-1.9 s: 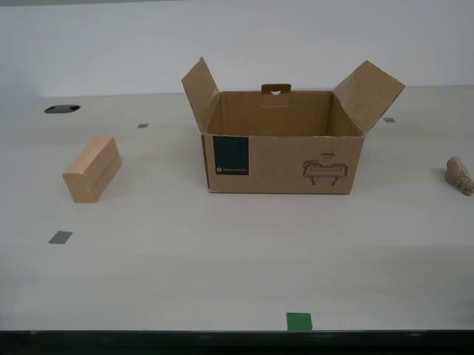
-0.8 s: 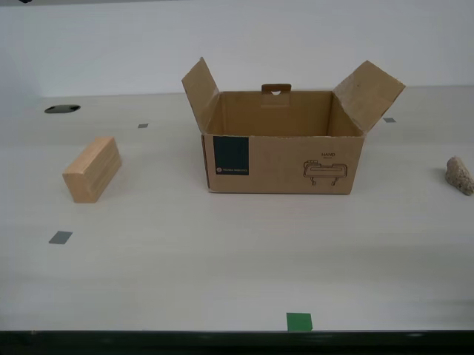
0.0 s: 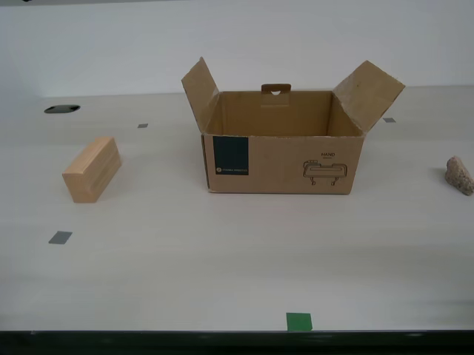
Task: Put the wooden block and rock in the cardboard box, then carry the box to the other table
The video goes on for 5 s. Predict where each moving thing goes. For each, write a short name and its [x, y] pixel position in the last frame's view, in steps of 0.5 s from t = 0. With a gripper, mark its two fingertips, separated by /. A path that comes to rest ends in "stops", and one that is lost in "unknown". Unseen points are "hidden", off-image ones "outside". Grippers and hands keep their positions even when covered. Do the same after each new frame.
left gripper: [0, 17]/[27, 0] [0, 17]/[27, 0] outside outside outside [0, 20]/[10, 3] [1, 23]/[14, 6] [8, 31]/[49, 14] [25, 63]/[76, 48] [22, 74]/[75, 68] [30, 86]/[82, 81]

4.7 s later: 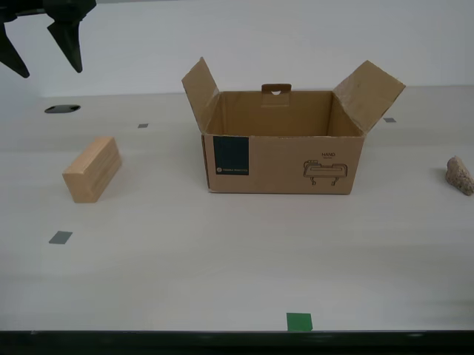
left gripper: [27, 77]/[80, 72] [32, 91]/[84, 87] [36, 104]/[87, 100] [37, 105]/[88, 101] [45, 113]/[95, 109] [69, 152]/[114, 151] stops
right gripper: outside outside outside outside [473, 76]/[473, 78] [467, 90]/[473, 92] [456, 112]/[473, 114] [442, 138]/[473, 139] [435, 154]/[473, 155] [429, 164]/[473, 166] [437, 171]/[473, 172]

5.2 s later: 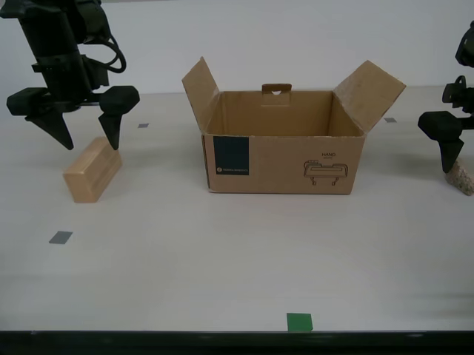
speckled brown rock: [459, 176] [459, 176] [459, 176] [459, 176] [459, 176] [459, 176] [459, 176] [460, 176] [461, 175] [462, 170] [464, 164]
left gripper: [71, 149]/[116, 149] [72, 149]/[117, 149] [77, 156]/[121, 157] [83, 166]/[126, 169] [83, 166]/[124, 169] [85, 165]/[120, 168] [89, 164]/[117, 168] [91, 163]/[118, 168] stops
right gripper: [446, 172]/[473, 174] [441, 178]/[473, 179] [441, 185]/[473, 185] [441, 185]/[473, 185] [441, 186]/[473, 185] [445, 185]/[473, 184] [447, 183]/[473, 182] [446, 180]/[473, 179] [451, 179]/[473, 176] [452, 174]/[473, 170] [453, 168]/[473, 164]

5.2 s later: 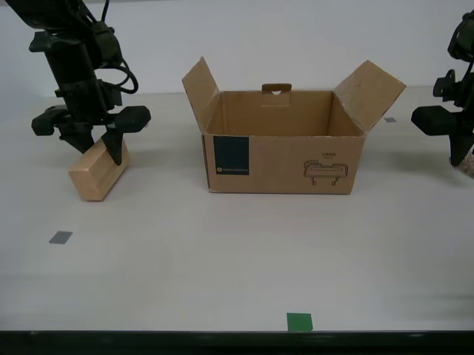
wooden block: [99, 167] [96, 141] [107, 80] [136, 25] [207, 2] [238, 21] [258, 36] [258, 40] [256, 42] [256, 54] [263, 87]
speckled brown rock: [464, 161] [472, 133] [453, 91] [423, 44] [376, 4] [350, 18] [334, 40] [334, 53] [334, 54] hidden hidden
left gripper: [92, 160]/[119, 164] [89, 134]/[116, 139] [98, 71]/[127, 74] [128, 14]/[157, 15] outside outside [249, 25]/[275, 24] [249, 31]/[275, 28] [248, 34]/[274, 29] [246, 35]/[274, 29] outside
right gripper: [454, 166]/[473, 162] [465, 138]/[473, 135] [443, 93]/[459, 92] [411, 44]/[433, 45] [366, 0]/[386, 4] [340, 17]/[359, 21] [324, 40]/[343, 45] [324, 53]/[344, 59] [324, 54]/[344, 59] [322, 54]/[341, 60] [324, 41]/[343, 47]

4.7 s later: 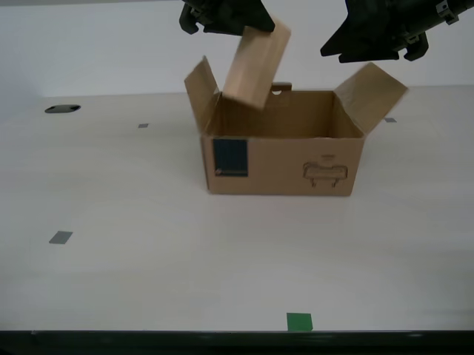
wooden block: [256, 63] [268, 103] [280, 143] [287, 169] stops
open cardboard box: [282, 139] [280, 142] [277, 146] stops
right gripper: [321, 53]/[340, 60] [326, 33]/[345, 39] [332, 13]/[350, 17] outside outside outside outside outside outside outside outside

